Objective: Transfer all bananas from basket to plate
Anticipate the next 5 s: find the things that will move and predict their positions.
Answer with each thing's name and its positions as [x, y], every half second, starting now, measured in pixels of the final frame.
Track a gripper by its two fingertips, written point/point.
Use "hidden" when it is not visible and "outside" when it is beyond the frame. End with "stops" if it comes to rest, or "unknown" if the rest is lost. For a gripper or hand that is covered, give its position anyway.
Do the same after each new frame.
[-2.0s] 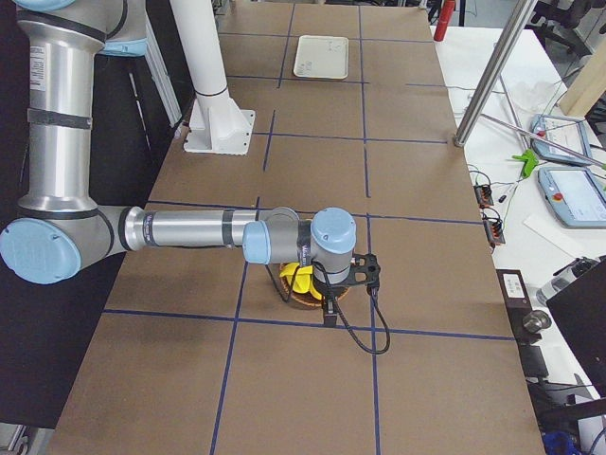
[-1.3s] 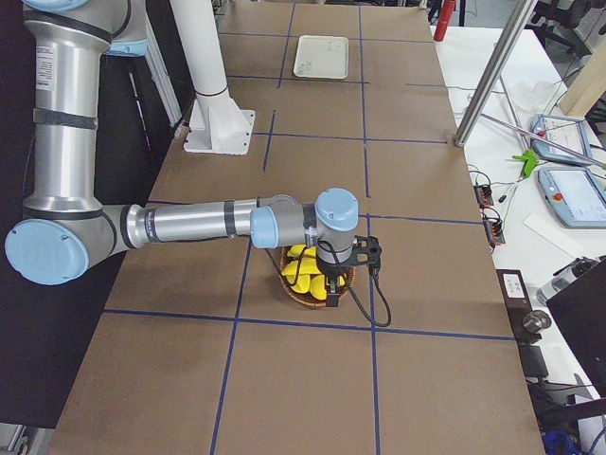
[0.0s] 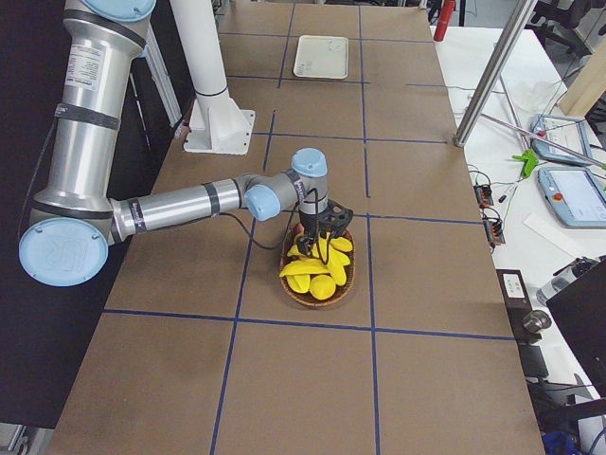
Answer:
yellow banana: [333, 264] [338, 257] [343, 251] [347, 238] [349, 199] [351, 161] [349, 131] [343, 115] [336, 98] [332, 89] [331, 86]
robot's left gripper: outside outside outside outside outside [348, 0]/[346, 6] [345, 21]/[347, 22] [336, 45]/[345, 45] [335, 60]/[349, 61] [333, 79]/[348, 80] [328, 87]/[342, 88]
robot's right gripper: [324, 237]/[311, 255] [319, 245]/[310, 258] [321, 244]/[315, 253] [335, 224]/[332, 234] [346, 188]/[345, 198] [340, 156]/[340, 166] [334, 121]/[334, 131] [326, 105]/[326, 114] [321, 93]/[321, 102] [317, 83]/[317, 93] [315, 80]/[315, 90]

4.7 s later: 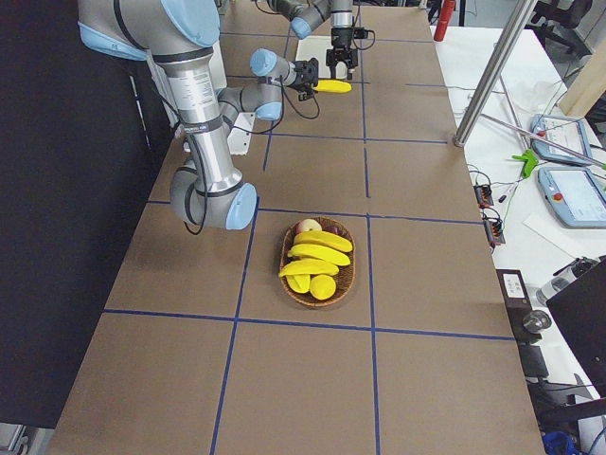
yellow banana: [331, 86] [331, 86] [331, 85] [334, 82] [338, 75] [339, 59] [329, 41] stops
robot's left gripper: [331, 83]/[346, 84] [326, 89]/[340, 90] [330, 92]/[335, 93] [331, 92]/[337, 92] [339, 83]/[344, 84] [338, 64]/[342, 66] [332, 45]/[335, 48] [331, 40]/[333, 43] [330, 38]/[334, 43] [334, 25]/[340, 29] [336, 24]/[341, 27]
robot's right gripper: [316, 81]/[316, 90] [315, 80]/[315, 89] [315, 80]/[315, 89] [312, 73]/[312, 96] [322, 90]/[319, 113] [332, 130]/[332, 150] [334, 175]/[339, 196] [328, 198]/[336, 221] [327, 201]/[335, 224] [317, 218]/[324, 242] [298, 248]/[306, 272]

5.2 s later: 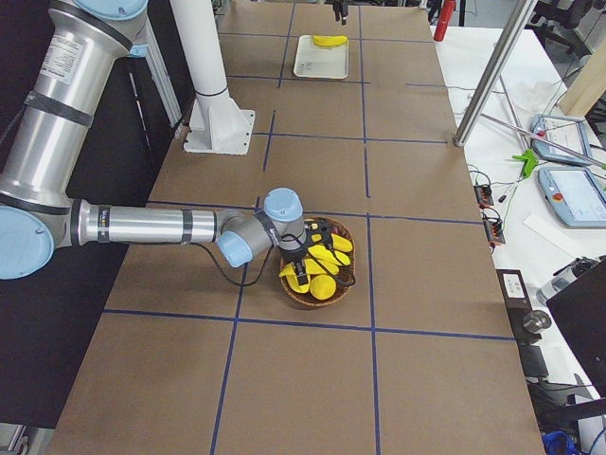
yellow banana: [310, 268] [310, 269] [310, 269] [314, 267] [333, 257] [353, 248] [361, 209] [363, 160] [356, 128] [350, 105] [345, 98]
robot's left gripper: [336, 24]/[341, 27] [335, 23]/[340, 27] [335, 23]/[340, 27] [335, 23]/[340, 27] [335, 24]/[341, 27] [337, 24]/[342, 27] [344, 26]/[346, 27] [353, 39]/[358, 37] [345, 62]/[357, 58] [342, 81]/[355, 75] [338, 91]/[353, 86]
robot's right gripper: [297, 256]/[304, 280] [298, 260]/[304, 283] [298, 264]/[303, 283] [300, 267]/[303, 277] [311, 270]/[313, 280] [335, 257]/[337, 267] [351, 212]/[354, 221] [349, 160]/[351, 169] [339, 123]/[341, 132] [332, 100]/[333, 109] [327, 93]/[327, 102]

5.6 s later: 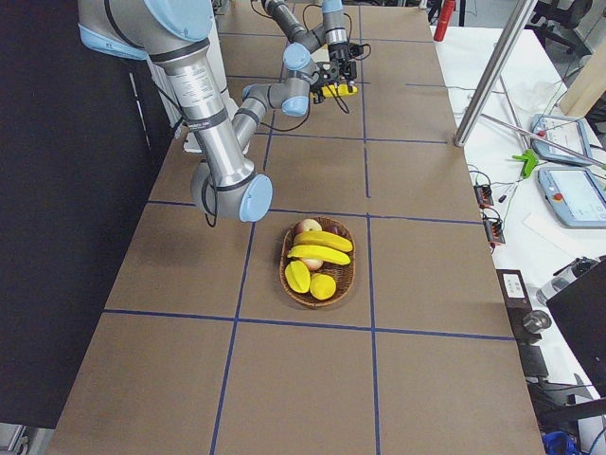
yellow banana: [339, 91] [340, 87] [340, 83] [341, 79] [338, 62] [334, 49] [332, 43] stops
robot's left gripper: [337, 98]/[349, 94] [340, 99]/[345, 97] [341, 98]/[346, 97] [344, 90]/[349, 89] [343, 71]/[347, 71] [335, 55]/[338, 56] [337, 45]/[339, 47] [336, 40]/[341, 42] [340, 28]/[346, 29] stops
robot's right gripper: [323, 89]/[323, 97] [322, 88]/[323, 96] [324, 82]/[325, 102] [334, 97]/[334, 119] [343, 130]/[345, 151] [346, 166]/[352, 188] [344, 181]/[352, 203] [343, 183]/[351, 205] [333, 197]/[340, 220] [312, 225]/[317, 249] [307, 236]/[306, 257]

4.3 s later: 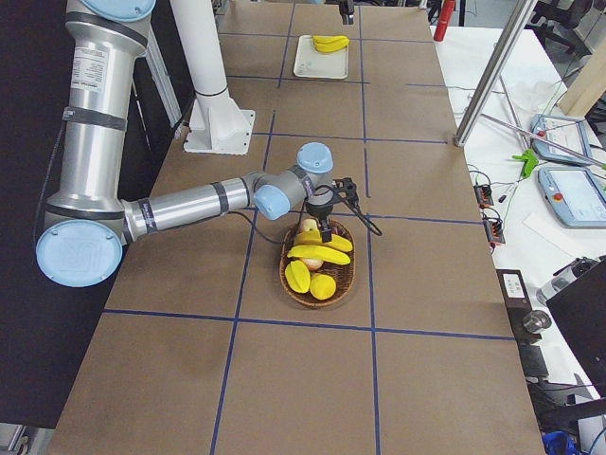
yellow banana: [320, 253] [320, 253] [320, 253] [320, 253] [321, 253] [324, 252] [338, 211] [353, 168] [357, 135] [350, 114] [343, 92]
robot's left gripper: [343, 27]/[349, 27] [343, 29]/[348, 29] [343, 29]/[348, 29] [343, 29]/[348, 29] [343, 29]/[348, 29] [343, 29]/[348, 29] [344, 35]/[347, 34] [346, 54]/[348, 51] [344, 76]/[350, 72] [340, 85]/[350, 79] [340, 91]/[352, 84]
robot's right gripper: [319, 216]/[326, 240] [308, 234]/[308, 256] [306, 241]/[305, 262] [305, 245]/[304, 264] [304, 248]/[304, 262] [311, 248]/[311, 257] [333, 223]/[334, 233] [341, 177]/[344, 186] [339, 129]/[343, 137] [331, 104]/[334, 112] [325, 94]/[328, 102]

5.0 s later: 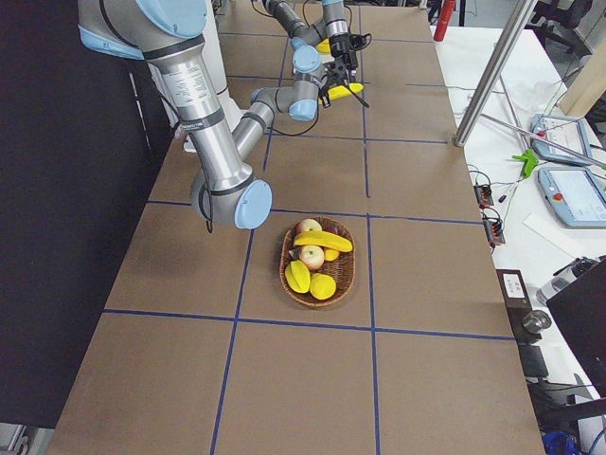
yellow banana: [343, 91] [342, 89] [341, 87] [342, 84] [343, 80] [341, 70] [338, 59] [335, 47] stops
robot's left gripper: [340, 91]/[351, 84] [339, 96]/[350, 90] [341, 98]/[347, 95] [343, 98]/[347, 96] [344, 93]/[347, 92] [347, 71]/[350, 71] [337, 56]/[339, 58] [333, 51]/[335, 54] [340, 33]/[344, 39] [344, 22]/[348, 28] [342, 21]/[347, 27]
robot's right gripper: [325, 94]/[328, 102] [323, 92]/[325, 100] [322, 91]/[325, 99] [320, 84]/[325, 102] [323, 96]/[327, 117] [330, 134]/[334, 156] [331, 168]/[339, 189] [331, 173]/[339, 194] [331, 173]/[338, 194] [323, 186]/[331, 207] [319, 215]/[325, 237]

